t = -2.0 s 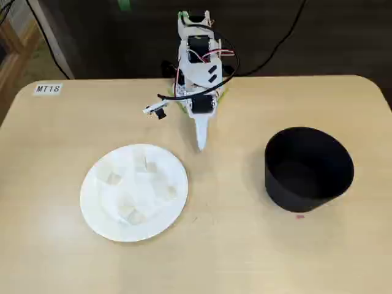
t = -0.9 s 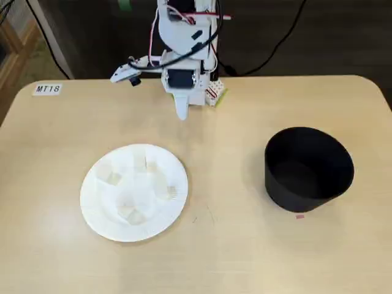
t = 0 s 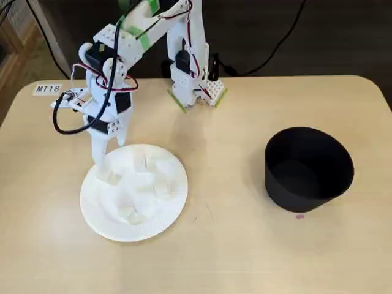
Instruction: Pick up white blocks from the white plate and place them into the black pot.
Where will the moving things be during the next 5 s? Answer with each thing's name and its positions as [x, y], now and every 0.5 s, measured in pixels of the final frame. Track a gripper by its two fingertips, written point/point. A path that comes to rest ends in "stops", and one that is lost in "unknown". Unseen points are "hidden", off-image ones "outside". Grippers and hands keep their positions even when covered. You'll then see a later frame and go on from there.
white block 1: [105, 173] [105, 173] [105, 173] [105, 173] [113, 162] [207, 126] [327, 112] [321, 149] [315, 186] [314, 194] [314, 194]
white robot gripper: [99, 170]/[121, 146] [96, 180]/[121, 157] [94, 183]/[115, 164] [98, 186]/[112, 168] [103, 172]/[119, 157] [206, 131]/[208, 124] [345, 109]/[317, 109] [340, 137]/[307, 132] [335, 164]/[298, 155] [252, 175]/[237, 163] [148, 183]/[164, 166]

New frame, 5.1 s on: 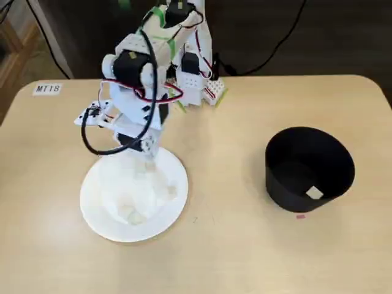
white block 2: [126, 209] [126, 209] [126, 209] [116, 210] [90, 213] [63, 217] [165, 177] [299, 126] hidden hidden [299, 176]
white robot gripper: [127, 185]/[149, 167] [123, 197]/[139, 181] [115, 216]/[135, 194] [105, 219]/[125, 202] [75, 223]/[99, 209] [46, 227]/[74, 217] [160, 185]/[169, 178] [310, 131]/[294, 128] [330, 136]/[310, 135] [316, 157]/[299, 158] [323, 176]/[290, 166]

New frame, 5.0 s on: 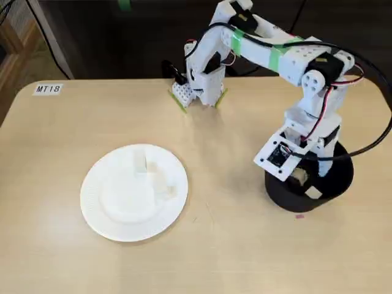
white block 3: [140, 163] [140, 163] [140, 163] [140, 163] [140, 163] [140, 163] [140, 163] [128, 167] [198, 128] [292, 99] [315, 119]
white robot gripper: [323, 176]/[290, 166] [282, 139]/[279, 138] [148, 126]/[150, 123] [141, 135]/[143, 131] [136, 152]/[139, 140] [135, 175]/[141, 151] [138, 182]/[142, 159] [119, 177]/[130, 162] [199, 131]/[194, 131] [305, 100]/[282, 109] [330, 124]/[307, 124]

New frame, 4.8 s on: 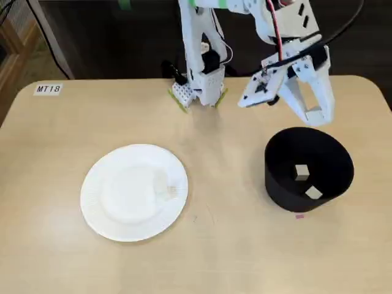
white block 3: [315, 117] [316, 123] hidden hidden hidden [315, 176] stops
white block 4: [162, 189] [162, 189] [162, 189] [162, 189] [162, 189] [162, 189] [162, 189] [162, 189] [162, 189] [160, 190] [150, 196]
white robot gripper: [330, 121]/[307, 122] [330, 127]/[307, 127] [331, 141]/[309, 139] [317, 150]/[298, 147] [242, 143]/[234, 140] [168, 136]/[170, 132] [167, 161]/[180, 152] [161, 180]/[184, 167] [153, 192]/[178, 177] [150, 199]/[169, 186] [142, 203]/[158, 191]

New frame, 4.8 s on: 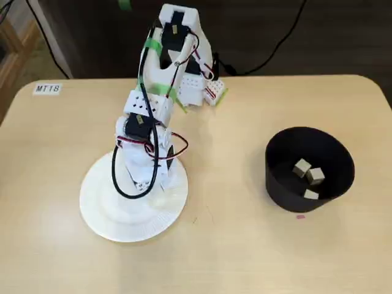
white block 4: [157, 191] [140, 202] [122, 213] [245, 157] [313, 131] [305, 146] [305, 158] [300, 176] [298, 183] stops
white robot gripper: [149, 197]/[165, 187] [131, 211]/[146, 198] [113, 225]/[127, 208] [252, 166]/[242, 157] [326, 138]/[305, 133] [317, 153]/[294, 147] [323, 157]/[293, 149] outside [215, 88]/[213, 85] [213, 102]/[211, 99] [209, 125]/[208, 122]

